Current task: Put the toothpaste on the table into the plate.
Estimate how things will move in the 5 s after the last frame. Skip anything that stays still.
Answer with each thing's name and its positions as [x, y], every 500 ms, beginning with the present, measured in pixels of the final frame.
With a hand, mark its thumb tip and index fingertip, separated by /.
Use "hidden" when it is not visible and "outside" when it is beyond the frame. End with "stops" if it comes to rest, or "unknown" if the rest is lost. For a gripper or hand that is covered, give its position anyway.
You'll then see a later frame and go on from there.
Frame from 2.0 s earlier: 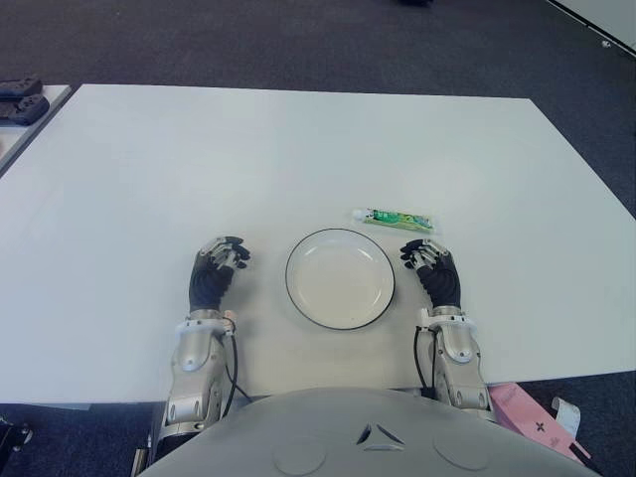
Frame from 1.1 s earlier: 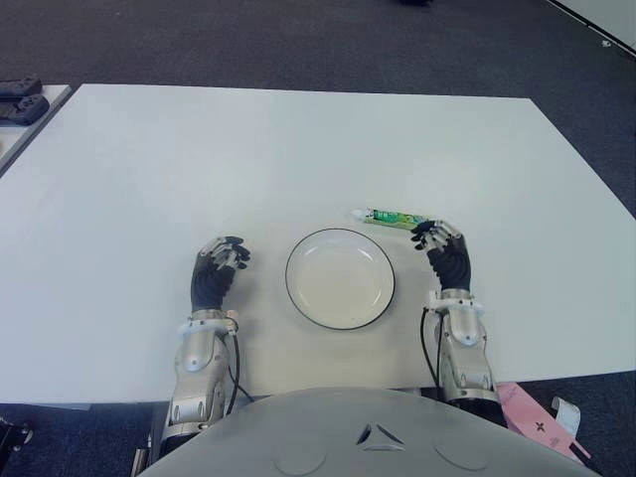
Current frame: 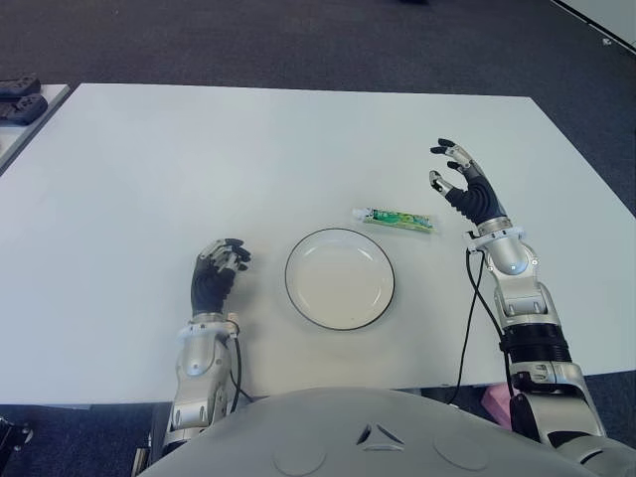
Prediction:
left robot hand: [237, 255]/[243, 242] [237, 255]/[243, 242] [236, 256]/[241, 243] [234, 259]/[240, 246] [233, 261]/[240, 248] [230, 265]/[238, 253] [228, 269]/[236, 255] [227, 269]/[235, 256] stops
right robot hand: [432, 172]/[430, 150] [401, 175]/[396, 151] [388, 194]/[378, 173] [378, 226]/[367, 207] [371, 230]/[363, 210] [367, 221]/[364, 202] [366, 217]/[364, 198] [369, 218]/[366, 196] [374, 220]/[369, 195] [376, 221]/[370, 196] [382, 222]/[374, 198]

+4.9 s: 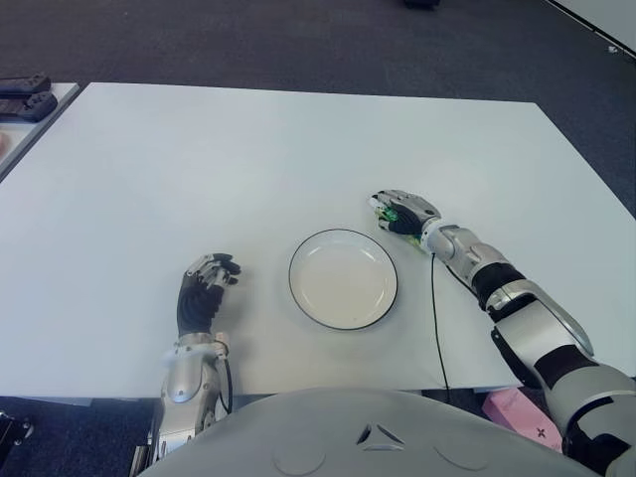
green toothpaste tube: [401, 225] [426, 222] [433, 218] [441, 218] [445, 219] [446, 223] [447, 226] [442, 217] [440, 203] [425, 206] [405, 214]
right robot hand: [379, 222]/[372, 197] [396, 223]/[386, 201] [401, 220]/[391, 201] [406, 217]/[398, 203] [409, 216]/[402, 204] [410, 218]/[403, 206] [411, 220]/[404, 208] [408, 210]/[400, 197] [408, 197]/[397, 181] [395, 204]/[379, 188] [378, 217]/[357, 201]

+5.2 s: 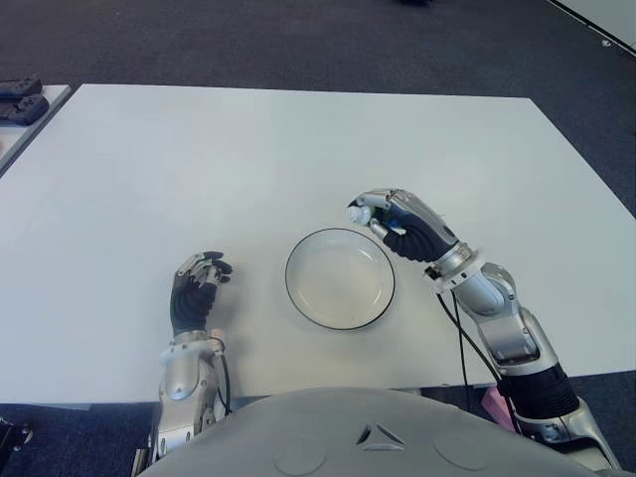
green toothpaste tube: [397, 218] [378, 235] [358, 252] [349, 269] [348, 285] stops
right robot hand: [372, 222]/[348, 207] [353, 244]/[329, 232] [334, 265]/[311, 256] [325, 281]/[299, 261] [324, 292]/[292, 252] [322, 295]/[296, 249] [337, 277]/[317, 234] [378, 231]/[363, 204] [421, 199]/[407, 189] [432, 209]/[418, 201] [433, 220]/[421, 211]

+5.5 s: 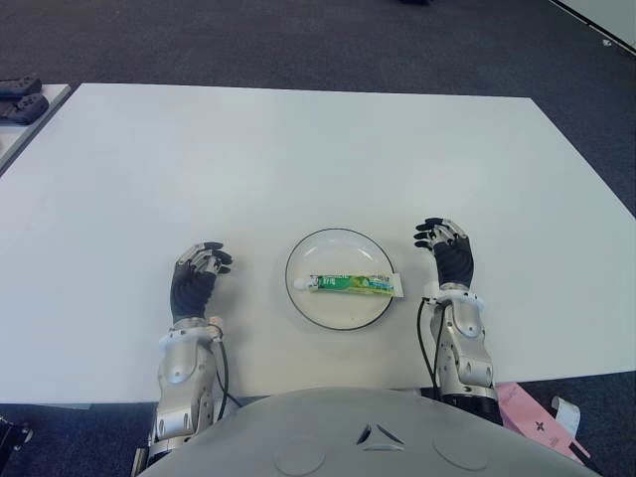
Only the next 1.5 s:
right robot hand: [433, 231]/[424, 221] [426, 239]/[417, 229] [419, 247]/[409, 238] [414, 252]/[404, 243]

